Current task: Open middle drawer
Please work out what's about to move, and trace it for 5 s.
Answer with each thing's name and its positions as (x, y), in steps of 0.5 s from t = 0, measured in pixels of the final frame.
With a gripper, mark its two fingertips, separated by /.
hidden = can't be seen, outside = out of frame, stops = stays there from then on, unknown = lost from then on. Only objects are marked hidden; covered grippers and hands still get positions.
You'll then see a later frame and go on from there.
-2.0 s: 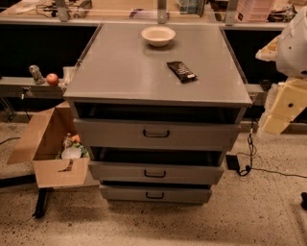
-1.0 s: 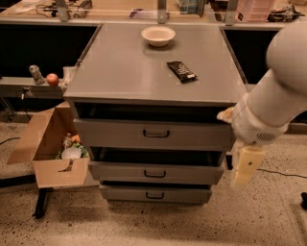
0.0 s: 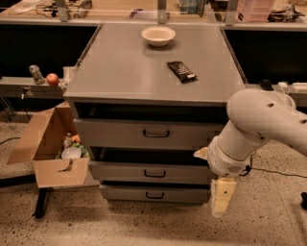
robot gripper: (194, 154)/(216, 216) (191, 161)/(210, 218) (188, 167)/(203, 220) (187, 170)/(198, 219) (188, 166)/(196, 213) (189, 163)/(194, 207) (187, 160)/(191, 202) (185, 163)/(186, 191) (185, 168)/(185, 183) (184, 172)/(184, 187) (184, 172)/(184, 187)

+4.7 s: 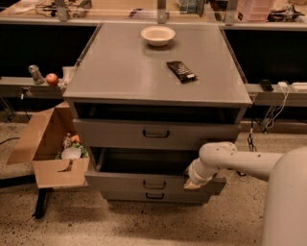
gray drawer with black handle: (155, 172) (155, 172) (155, 172) (155, 172) (155, 172) (155, 172) (155, 174) (155, 177) (155, 179) stops
robot gripper: (184, 172)/(184, 187) (184, 172)/(185, 187) (183, 172)/(186, 193) (183, 169)/(187, 201) (184, 162)/(190, 207) (186, 169)/(194, 215) (187, 174)/(192, 210) (187, 182)/(189, 202) (187, 187)/(189, 203) stops

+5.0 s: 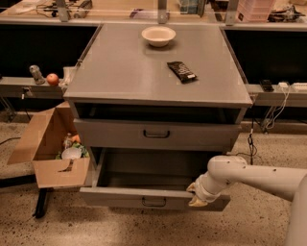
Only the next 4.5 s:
gray drawer with black handle: (155, 180) (155, 181) (155, 182) (155, 182) (155, 183) (155, 186) (154, 189) stops
robot gripper: (187, 189)/(189, 205) (187, 186)/(194, 216) (188, 183)/(198, 227) (187, 182)/(198, 229) (186, 191)/(199, 237) (187, 198)/(195, 231) (188, 206)/(190, 224) (189, 206)/(191, 225) stops

